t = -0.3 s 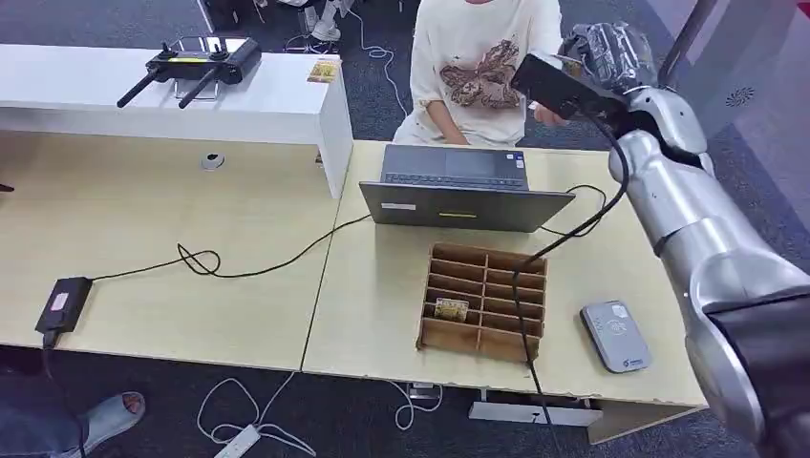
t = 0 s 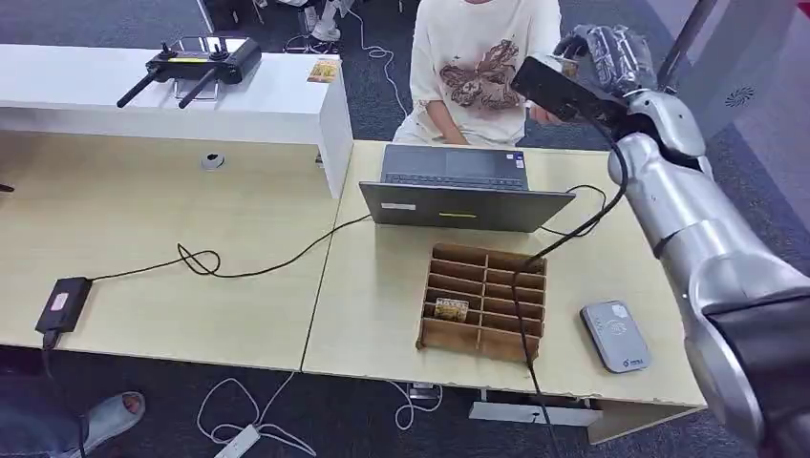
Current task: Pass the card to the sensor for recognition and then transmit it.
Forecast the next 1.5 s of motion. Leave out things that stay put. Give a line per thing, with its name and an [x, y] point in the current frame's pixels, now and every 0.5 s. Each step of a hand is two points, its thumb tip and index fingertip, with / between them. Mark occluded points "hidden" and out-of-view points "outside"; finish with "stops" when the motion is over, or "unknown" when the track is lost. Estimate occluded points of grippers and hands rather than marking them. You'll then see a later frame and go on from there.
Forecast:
small tan card: [566, 72] [584, 129] [592, 157] [600, 165]
five-fingered robot hand: [557, 68]/[557, 49] [553, 79]/[596, 10] [561, 99]/[630, 20] [593, 164]/[663, 91]
human hand on the right: [566, 87]/[568, 111] [587, 137]/[594, 161] [594, 156]/[596, 182] [597, 165]/[592, 190]

